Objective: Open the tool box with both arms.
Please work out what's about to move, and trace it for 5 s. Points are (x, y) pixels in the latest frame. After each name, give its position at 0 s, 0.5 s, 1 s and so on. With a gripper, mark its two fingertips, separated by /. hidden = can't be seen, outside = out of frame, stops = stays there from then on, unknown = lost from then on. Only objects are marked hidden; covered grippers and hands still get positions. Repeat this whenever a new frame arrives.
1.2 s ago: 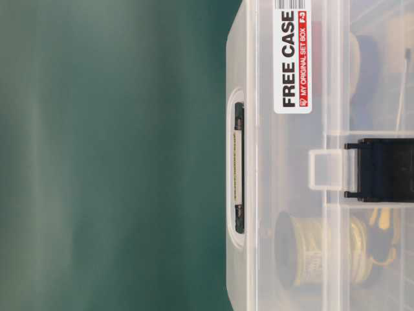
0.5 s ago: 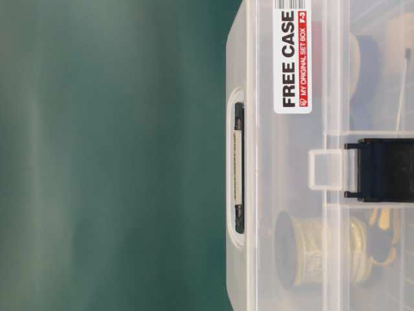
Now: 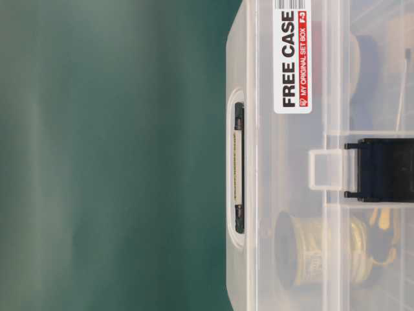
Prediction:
translucent plastic toolbox lid: (282, 161) (281, 161) (281, 161) (263, 158) (243, 157) (228, 157) (212, 157) (200, 157) (202, 158) (205, 162) (212, 163)
right gripper: outside outside outside outside outside outside outside (192, 24)/(186, 24) (189, 31)/(184, 30) (193, 38)/(188, 37) (190, 28)/(185, 28)

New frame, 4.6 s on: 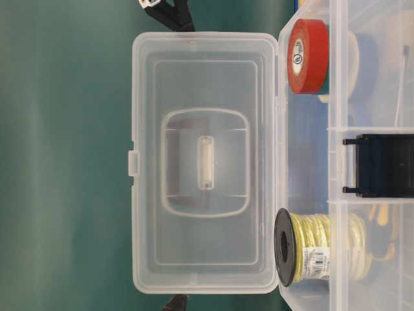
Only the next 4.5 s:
translucent plastic toolbox lid: (205, 163) (214, 163) (222, 163) (227, 163) stops
right gripper: (194, 39)/(188, 38) (190, 26)/(184, 25) (185, 12)/(181, 13) (182, 5)/(179, 5) outside outside outside outside outside outside

